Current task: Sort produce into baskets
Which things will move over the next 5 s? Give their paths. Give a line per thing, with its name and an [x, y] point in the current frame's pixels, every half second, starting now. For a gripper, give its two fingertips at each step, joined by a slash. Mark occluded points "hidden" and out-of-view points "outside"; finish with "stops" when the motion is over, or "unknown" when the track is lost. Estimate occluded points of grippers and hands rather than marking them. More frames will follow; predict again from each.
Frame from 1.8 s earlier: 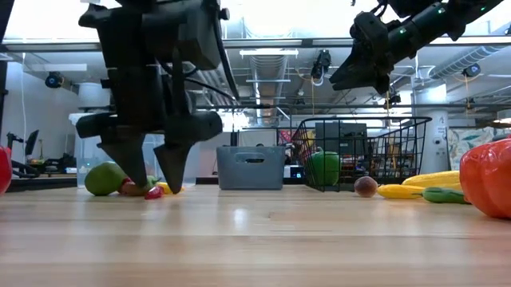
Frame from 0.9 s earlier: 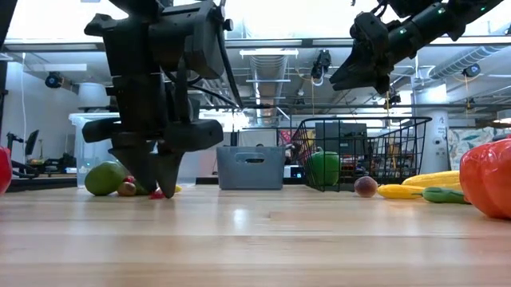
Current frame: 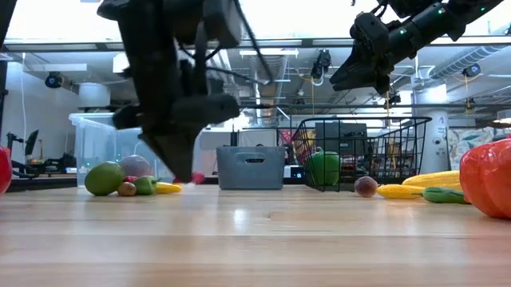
small red chili pepper: [189, 179] [248, 128] [253, 122] [251, 125] hidden hidden [242, 183] stops
robot's left gripper: [185, 180]/[186, 180] [243, 129]/[244, 129] [251, 120]/[251, 120] [243, 128]/[244, 128] [243, 128]/[244, 128] [244, 125]/[247, 126] [248, 80]/[250, 82] [228, 24]/[230, 24] outside outside [204, 8]/outside
robot's right gripper: [331, 82]/[334, 87] [330, 79]/[333, 84] [328, 73]/[330, 79] [328, 74]/[331, 80] [328, 74]/[331, 80] [329, 75]/[332, 81] [326, 44]/[326, 53] [337, 5]/[335, 19] [342, 6]/[340, 21] [380, 69]/[379, 78] [451, 49]/[449, 62]

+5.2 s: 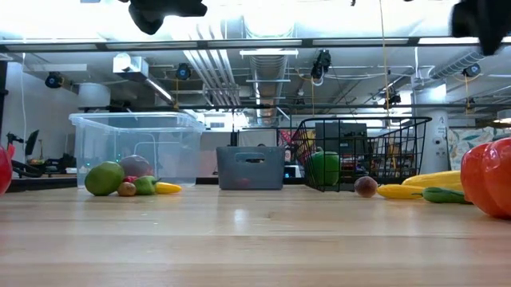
robot's left gripper: [204, 8]/outside [205, 8]/outside [205, 9]/outside [205, 11]/[202, 1] [205, 11]/[202, 2] [205, 11]/[202, 2] [205, 13]/[202, 4] [204, 14]/[202, 6] stops
robot's right gripper: [502, 28]/[497, 51] [508, 16]/outside [488, 48]/outside [489, 88]/outside [483, 90]/outside [481, 104]/outside [487, 140]/outside [483, 144]/outside [484, 156]/outside [477, 161]/outside [470, 162]/outside

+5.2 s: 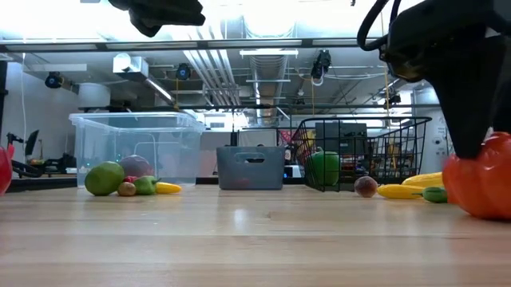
orange pumpkin: [492, 176] [481, 176] [469, 175] [461, 178] [461, 178] [461, 178] [459, 178] [455, 178] [451, 176] [431, 155] [354, 73]
robot's right gripper: [464, 160]/[508, 165] [451, 158]/[497, 166] [434, 152]/[481, 166] [420, 145]/[466, 165] [400, 111]/[403, 130] [462, 106]/[436, 115] [475, 145]/[447, 152] [477, 161]/[449, 163] [473, 162]/[450, 165] [461, 151]/[446, 157] [336, 40]/[350, 66]

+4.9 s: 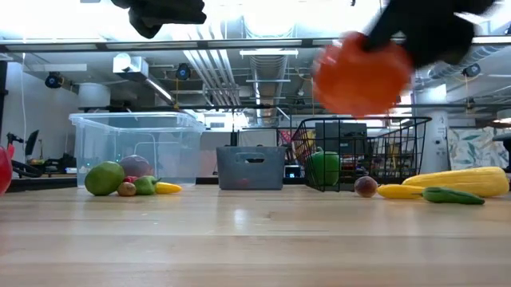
orange pumpkin: [362, 75] [322, 63] [345, 110] [361, 135] [360, 148] [362, 163] [365, 172] stops
robot's left gripper: [204, 17]/[202, 7] [198, 14]/[195, 3] [196, 18]/[193, 8] [196, 19]/[193, 8] [196, 19]/[193, 9] [195, 20]/[193, 10] [195, 20]/[193, 9] [188, 17]/[186, 1] outside outside outside
robot's right gripper: [359, 53]/[370, 81] [317, 55]/[338, 66] [345, 109]/[367, 111] [354, 131]/[374, 128] [353, 146]/[372, 140] [346, 144]/[367, 138] [340, 117]/[358, 116] [313, 49]/[324, 59] [324, 13]/[328, 31] outside/[333, 20] outside/[336, 22]

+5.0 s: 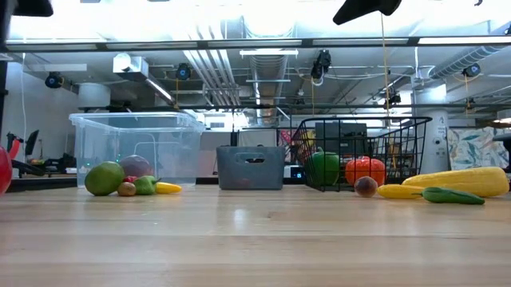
red apple: [2, 171] [2, 171] [2, 171] [2, 171] [2, 171] [2, 171] [6, 141] [59, 127] [111, 112] [163, 98] [156, 127]
robot's left gripper: outside outside outside outside outside outside [1, 148]/outside [147, 30]/[136, 34] [166, 41]/[167, 47] [165, 100]/[169, 101] [159, 132]/[161, 134]
robot's right gripper: outside/[336, 22] [335, 0]/[334, 25] outside/[331, 21] outside/[331, 22] outside/[330, 21] outside/[329, 20] outside/[328, 19] outside/[327, 18] outside/[324, 14] stops

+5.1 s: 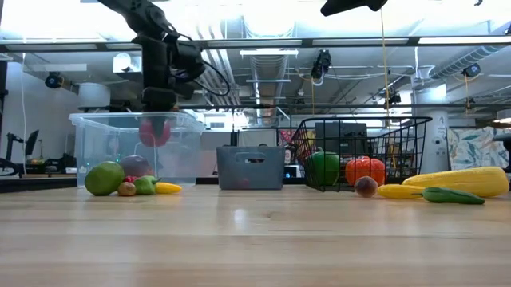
red apple: [155, 132] [153, 138] [152, 143] [152, 143] [152, 143] [158, 159] [164, 171] stops
robot's left gripper: [157, 134]/[159, 136] [153, 140]/[155, 143] [154, 143]/[157, 146] [154, 143]/[157, 147] [154, 143]/[157, 147] [152, 141]/[156, 145] [167, 94]/[176, 93] [156, 55]/[162, 43] [138, 51]/[139, 32] [135, 69]/[138, 56] [134, 72]/[139, 59]
robot's right gripper: outside/[323, 14] outside/[320, 11] outside/[319, 10] outside/[319, 10] outside/[317, 7] outside/[317, 7] outside/[318, 8] outside/[332, 25] [356, 33]/[366, 54] [411, 91]/[422, 105] [436, 140]/[444, 142]

